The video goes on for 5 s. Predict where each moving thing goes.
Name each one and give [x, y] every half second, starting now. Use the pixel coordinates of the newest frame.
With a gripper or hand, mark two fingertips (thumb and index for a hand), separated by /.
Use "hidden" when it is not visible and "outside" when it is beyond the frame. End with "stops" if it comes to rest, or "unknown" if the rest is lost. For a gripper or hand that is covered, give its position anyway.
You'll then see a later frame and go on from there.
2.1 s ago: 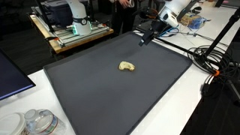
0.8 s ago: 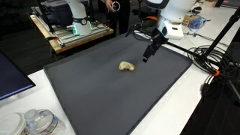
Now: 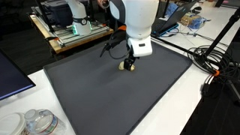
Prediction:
VR controller with white ring: [105, 3] hidden hidden hidden hidden hidden hidden hidden hidden hidden [114, 0]
human hand: [102, 3]/[103, 8] outside outside outside outside outside outside outside outside [117, 1]/[116, 3] [114, 0]/[112, 3]
gripper: [128, 69]/[136, 59] [123, 67]/[131, 56] [118, 65]/[126, 54] [114, 61]/[122, 51] [113, 52]/[123, 43] [116, 45]/[126, 38] [114, 44]/[124, 39] [123, 24]/[133, 23] [132, 23]/[140, 23] [133, 39]/[140, 37] [133, 48]/[141, 45]

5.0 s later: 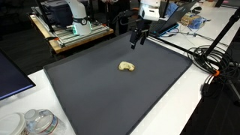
pale yellow dough lump: [126, 66] [126, 66] [126, 66] [126, 66] [126, 66] [126, 66] [127, 66] [128, 66] [129, 66] [131, 64] [131, 63]
VR controller with white ring: [114, 0] [108, 1] [102, 2] [102, 3] [104, 3] [107, 3] hidden hidden hidden hidden hidden
human hand: [114, 0]/[112, 3] [108, 1]/[106, 4] [102, 1]/[101, 5] [102, 2]/[101, 7] [103, 2]/[102, 7] [106, 1]/[104, 6] [107, 1]/[105, 5] [108, 1]/[106, 5] [109, 1]/[107, 4] [108, 1]/[106, 4] [106, 1]/[104, 4]
gripper: [133, 48]/[141, 45] [124, 53]/[136, 50] [119, 58]/[132, 56] [119, 63]/[131, 61] [117, 65]/[130, 63] [119, 65]/[131, 64] [123, 66]/[130, 65] [126, 66]/[128, 66] [127, 65]/[128, 64] [128, 63]/[128, 63] [129, 62]/[130, 61]

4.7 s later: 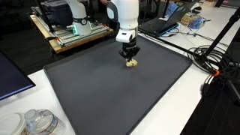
pale yellow dough lump: [132, 63] [130, 62] [128, 63] [129, 62] [130, 59] [132, 54] [128, 56] [123, 61] [120, 64] stops
human hand: [108, 1]/[105, 3] [105, 1]/[103, 4] [106, 2]/[104, 6] [107, 1]/[105, 5] [109, 1]/[106, 4] outside outside outside outside outside [113, 1]/[111, 3]
gripper: [129, 62]/[130, 62] [127, 62]/[128, 61] [126, 62]/[126, 61] [126, 64]/[127, 63] [123, 62]/[129, 58] [122, 59]/[130, 52] [118, 60]/[128, 54] [116, 62]/[127, 55] [120, 60]/[130, 53] [121, 54]/[131, 51] [117, 51]/[127, 52]

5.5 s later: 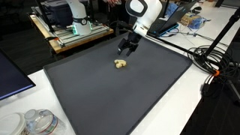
VR controller with white ring: [118, 1] [121, 2] [123, 5] [122, 11] [120, 15] [114, 17] [108, 15] hidden hidden hidden hidden
human hand: [116, 1]/[113, 6] [119, 2]/[115, 6] [121, 4]/[118, 9] [119, 8]/[117, 14] [117, 11]/[115, 16] [112, 13]/[110, 19] [105, 12]/[105, 19] outside outside outside outside
gripper: [119, 54]/[127, 56] [120, 58]/[128, 60] [124, 55]/[131, 56] [128, 57]/[135, 54] [127, 58]/[136, 52] [129, 62]/[138, 54] [125, 66]/[135, 57] [122, 71]/[132, 60] [120, 74]/[128, 63] [117, 70]/[125, 59] [116, 67]/[124, 56]

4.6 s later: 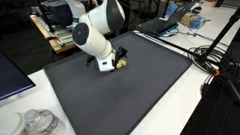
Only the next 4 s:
gripper: [117, 69]/[125, 58] [116, 67]/[123, 56] [112, 64]/[121, 53] [109, 58]/[119, 48] [109, 52]/[120, 44] [111, 47]/[122, 41] [114, 38]/[124, 33] [118, 32]/[128, 29] [118, 40]/[128, 36]

